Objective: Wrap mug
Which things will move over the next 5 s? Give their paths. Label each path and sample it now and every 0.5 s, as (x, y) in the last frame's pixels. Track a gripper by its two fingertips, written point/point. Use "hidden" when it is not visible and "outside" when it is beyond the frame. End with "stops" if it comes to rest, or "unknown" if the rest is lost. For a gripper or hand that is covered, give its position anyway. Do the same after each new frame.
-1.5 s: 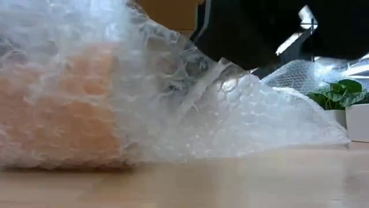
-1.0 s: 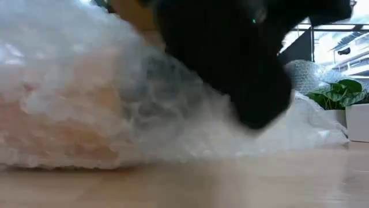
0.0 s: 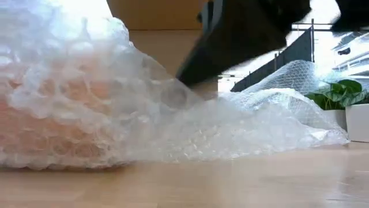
orange mug: (49, 111) (46, 110) (43, 110) (40, 110) (38, 110) (42, 111) (46, 111) (46, 111) (46, 112) (53, 110) (87, 113)
bubble wrap sheet: (135, 105) (143, 111) (150, 116) (152, 117) (150, 116) (157, 117) (165, 117) (169, 117) (172, 117) (178, 118) (183, 122)
left gripper: outside outside (17, 81)/(32, 78) (15, 83)/(32, 79) (12, 86)/(32, 81) (18, 91)/(43, 86) (22, 92)/(51, 87) (23, 92)/(52, 87) (23, 92)/(52, 87) (23, 92)/(52, 87) (12, 102)/(36, 96)
right gripper: (167, 97)/(176, 84) (129, 103)/(138, 91) (90, 109)/(100, 98) (62, 103)/(76, 100) (42, 89)/(61, 99) (56, 94)/(76, 110) (100, 116)/(110, 107) (130, 81)/(131, 73) (94, 84)/(110, 92) (74, 96)/(95, 119) (95, 103)/(113, 103)

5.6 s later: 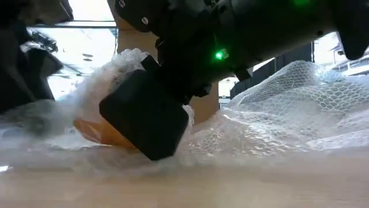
orange mug: (121, 111) (134, 112) (141, 103) (127, 105) (117, 106) (114, 106) (110, 107) (114, 103) (124, 96) (134, 89) hidden
bubble wrap sheet: (199, 127) (208, 124) (210, 121) (214, 121) (219, 121) (222, 120) (220, 121) (214, 124) (207, 127) (199, 131) (201, 132)
left gripper: (45, 133)/(61, 124) (60, 138)/(74, 130) (66, 140)/(80, 133) (67, 124)/(78, 114) (80, 109)/(87, 100) (89, 104)/(93, 97) (89, 106)/(94, 99) (96, 109)/(103, 98) (106, 113)/(113, 94) (116, 117)/(124, 91) (119, 113)/(125, 90)
right gripper: (107, 107)/(127, 95) (114, 111)/(134, 99) (116, 103)/(138, 90) (103, 89)/(126, 95) (95, 79)/(118, 98) (93, 81)/(116, 100) (90, 87)/(111, 105) (103, 88)/(121, 100) (126, 86)/(140, 87) (149, 85)/(160, 75) (173, 91)/(181, 80)

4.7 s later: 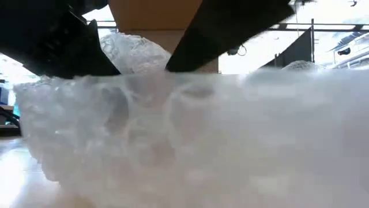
bubble wrap sheet: (196, 133) (204, 131) (203, 129) (198, 122) (191, 105) (184, 90) (184, 90) (184, 92) (184, 93) (184, 94) (184, 98)
left gripper: (120, 118)/(128, 90) (119, 110)/(122, 90) (112, 105)/(116, 90) (95, 109)/(103, 98) (81, 116)/(89, 107) outside outside outside outside outside outside
right gripper: (159, 84)/(167, 70) (183, 96)/(190, 86) (187, 104)/(195, 94) (182, 108)/(191, 96) (182, 110)/(193, 98) outside outside outside outside outside outside

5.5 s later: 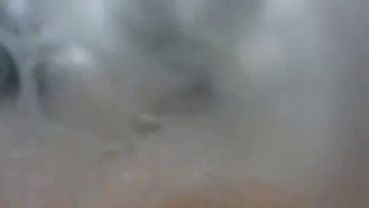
bubble wrap sheet: (184, 101) (184, 103) (184, 103) (184, 103) (184, 104) (184, 104) (184, 104) (186, 107) (188, 111) (190, 115) (199, 127)
left gripper: outside outside outside outside outside outside outside outside outside (56, 93)/(75, 84) (95, 98)/(109, 87)
right gripper: outside outside outside outside outside outside outside outside outside (176, 110)/(176, 98) (187, 113)/(186, 101)

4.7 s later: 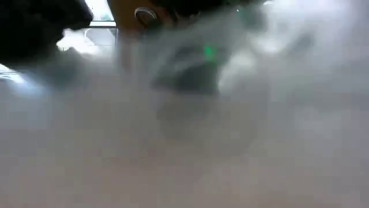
orange mug: hidden (176, 109) (196, 108) hidden (174, 105) (170, 106) (169, 106) (168, 105) (166, 105) (164, 105) (162, 99)
bubble wrap sheet: (190, 116) (205, 134) (231, 142) (240, 142) (208, 142) (199, 142) (199, 143) (208, 130) (209, 131) (208, 135) (204, 135)
left gripper: (63, 90)/(81, 78) (116, 104)/(128, 93) (153, 112)/(163, 103) (154, 113)/(165, 107) (125, 111)/(146, 102) (103, 104)/(116, 91) (113, 57)/(117, 52) (106, 78)/(111, 73) (96, 81)/(104, 77) (109, 94)/(115, 91) (119, 93)/(127, 88)
right gripper: (176, 110)/(176, 98) (194, 116)/(192, 102) (229, 115)/(221, 102) (232, 114)/(223, 103) (211, 116)/(205, 103) (205, 115)/(200, 102) (205, 114)/(199, 102) (204, 114)/(198, 102) (202, 114)/(197, 102) (200, 114)/(194, 101) (191, 110)/(187, 97)

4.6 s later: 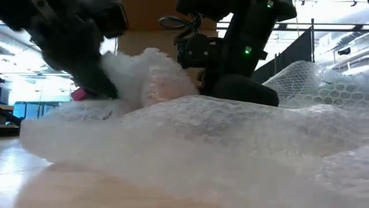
orange mug: (164, 105) (162, 98) (160, 90) (155, 90) (158, 102) (165, 111) (170, 113) (174, 114) (179, 114) stops
bubble wrap sheet: (208, 136) (204, 134) (200, 133) (203, 125) (210, 130) (213, 136) (215, 138) (209, 144) (205, 147) stops
left gripper: (114, 99)/(119, 96) (120, 91)/(129, 86) (127, 84)/(139, 75) (121, 77)/(137, 70) (121, 91)/(136, 83) (126, 108)/(140, 97) (127, 113)/(144, 94) (124, 116)/(146, 100) (124, 117)/(146, 106) stops
right gripper: (199, 113)/(193, 101) (188, 109)/(185, 96) (178, 105)/(177, 91) (172, 106)/(172, 91) (180, 116)/(180, 101) (204, 118)/(203, 104) (197, 98)/(200, 90) (177, 99)/(186, 93) (189, 103)/(195, 96) (191, 97)/(206, 96) (188, 94)/(203, 93)

